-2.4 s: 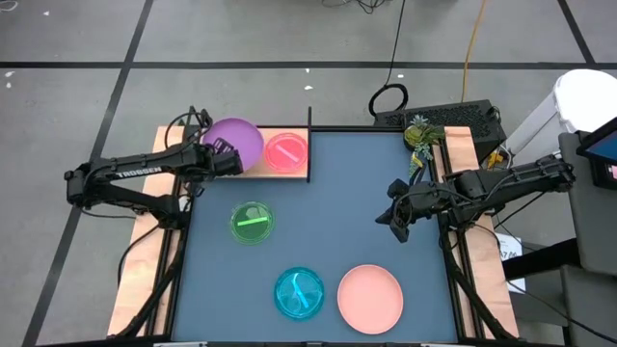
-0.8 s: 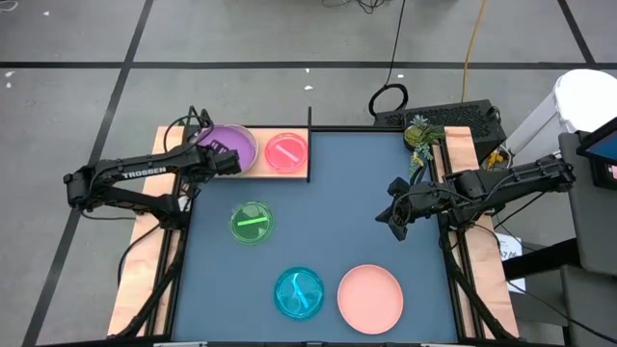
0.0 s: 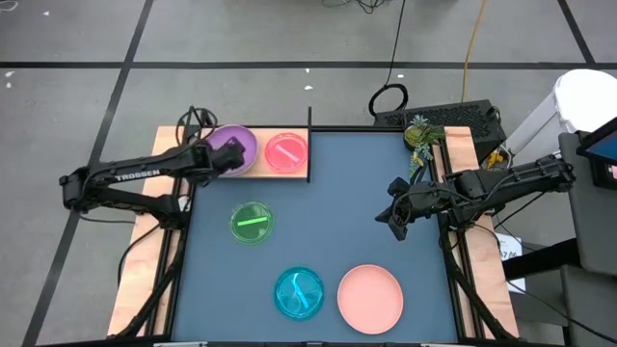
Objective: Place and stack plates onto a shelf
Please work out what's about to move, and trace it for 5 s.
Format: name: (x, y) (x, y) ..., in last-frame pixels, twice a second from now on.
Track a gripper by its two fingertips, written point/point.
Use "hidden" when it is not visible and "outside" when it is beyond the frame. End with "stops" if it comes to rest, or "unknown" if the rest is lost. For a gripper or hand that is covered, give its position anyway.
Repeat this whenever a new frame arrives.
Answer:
robot's left gripper: (224, 161)/(231, 154) (252, 146)/(258, 142) (251, 137)/(254, 135) (267, 155)/(270, 155) (261, 208)/(265, 209) (235, 220)/(242, 221) (225, 221)/(233, 219) (222, 223)/(233, 221) (227, 225)/(237, 222) (230, 224)/(235, 223) (232, 224)/(234, 223)

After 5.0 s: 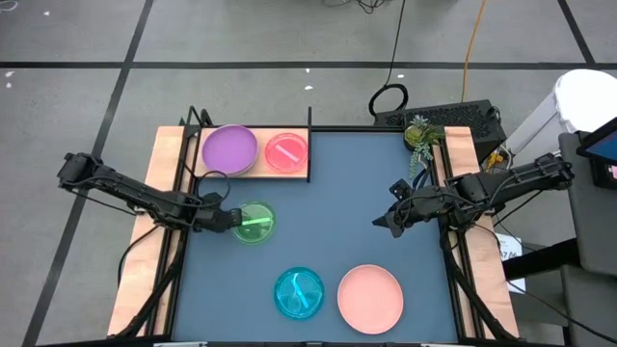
translucent green plate: (255, 223) (265, 224) (272, 210) (279, 196) (277, 175) (273, 150) (281, 143) (282, 145) stops
robot's left gripper: (232, 224)/(234, 223) (244, 223)/(245, 223) (258, 216)/(258, 216) (264, 201)/(264, 201) (256, 182)/(256, 182) (248, 158)/(248, 158) (262, 156)/(262, 156) (266, 162)/(266, 162) stops
robot's right gripper: (373, 223)/(373, 223) (373, 223)/(373, 223) (373, 223)/(373, 223) (371, 223)/(371, 223) (369, 222)/(369, 222) (369, 213)/(369, 213) (373, 205)/(373, 205) stops

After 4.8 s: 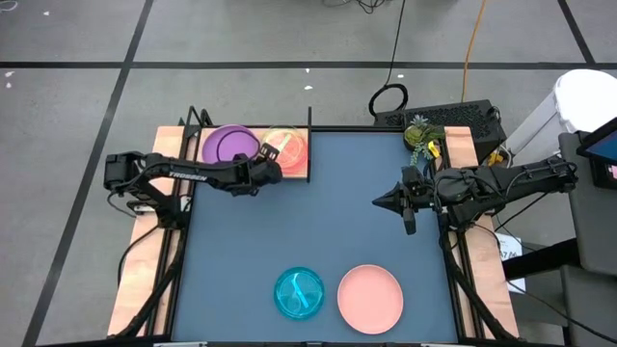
robot's left gripper: (269, 162)/(269, 162) (270, 163)/(270, 162) (271, 162)/(272, 161) (272, 164)/(274, 160) (273, 167)/(278, 160) (279, 166)/(285, 153) (277, 162)/(284, 151) (281, 148)/(290, 140) (287, 160)/(294, 161) (281, 193)/(286, 199) (274, 215)/(279, 224)
robot's right gripper: (373, 203)/(373, 203) (373, 203)/(373, 203) (373, 203)/(373, 203) (373, 203)/(373, 203) (373, 203)/(373, 203) (373, 203)/(373, 203) (373, 203)/(373, 203) (367, 197)/(367, 197) (365, 208)/(365, 208) (372, 227)/(372, 227) (392, 257)/(392, 257)

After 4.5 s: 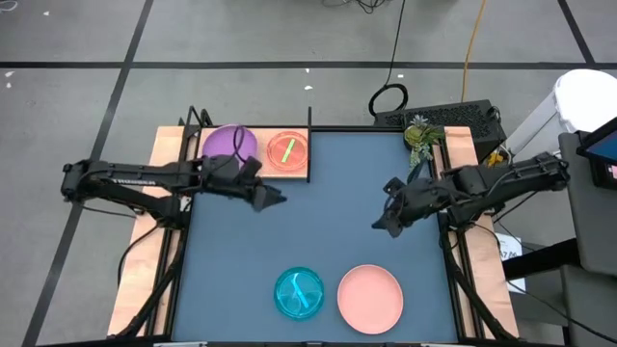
light pink plate: (370, 299) (370, 299) (370, 299) (370, 299) (371, 297) (371, 297) (368, 298) (359, 287) (351, 270) (344, 243) (340, 227)
robot's left gripper: (281, 193)/(286, 199) (274, 215)/(279, 224) (269, 216)/(277, 224) (265, 224)/(274, 230) (263, 225)/(272, 231) (263, 222)/(273, 228) (263, 220)/(273, 225) (265, 216)/(275, 221) (273, 221)/(283, 223) (275, 226)/(283, 224) (288, 220)/(300, 221)
robot's right gripper: (372, 227)/(372, 227) (392, 257)/(392, 257) (389, 270)/(397, 266) (389, 275)/(396, 270) (389, 275)/(393, 271) (392, 277)/(393, 277) (387, 281)/(387, 281) (383, 273)/(383, 273) (378, 256)/(378, 256) (372, 228)/(372, 228) (366, 215)/(366, 215)

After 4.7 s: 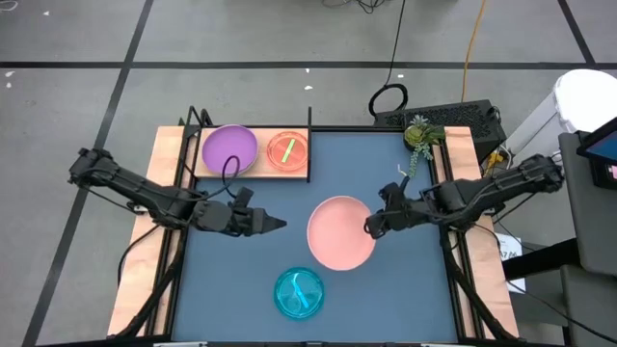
light pink plate: (341, 232) (339, 224) (337, 215) (335, 209) (334, 205) (334, 203) (335, 201) (335, 200) (327, 191) (303, 174) (283, 162)
robot's left gripper: (278, 225)/(286, 223) (296, 217)/(310, 219) (299, 206)/(311, 208) (301, 201)/(309, 202) (304, 197)/(309, 198) (304, 198)/(305, 198) (304, 198)/(304, 198) (307, 193)/(307, 193) (299, 187)/(299, 187) (272, 171)/(272, 171) (246, 164)/(247, 163)
robot's right gripper: (369, 221)/(369, 221) (366, 212)/(366, 212) (364, 205)/(364, 205) (364, 200)/(364, 200) (362, 197)/(362, 197) (360, 195)/(362, 194) (354, 195)/(365, 193) (355, 181)/(365, 182) (355, 175)/(364, 176) (364, 169)/(371, 168) (364, 169)/(371, 167)

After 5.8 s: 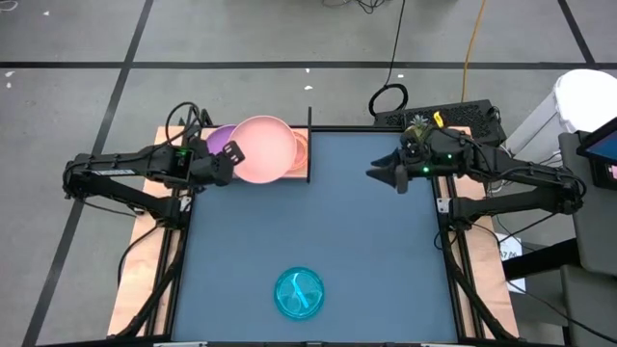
light pink plate: (262, 149) (250, 146) (235, 143) (240, 140) (233, 139) (229, 145) stops
robot's left gripper: (234, 162)/(234, 162) (222, 165)/(223, 164) (207, 159)/(207, 159) (223, 161)/(224, 161) (217, 158)/(217, 157) (210, 162)/(210, 161) (207, 165)/(208, 163) (207, 166)/(212, 160) (220, 168)/(230, 158) (256, 159)/(268, 156) (275, 166)/(284, 168)
robot's right gripper: (366, 172)/(370, 164) (374, 173)/(375, 164) (375, 172)/(376, 162) (375, 170)/(376, 159) (375, 168)/(377, 157) (375, 165)/(377, 155) (375, 165)/(377, 155) (375, 163)/(377, 154) stops

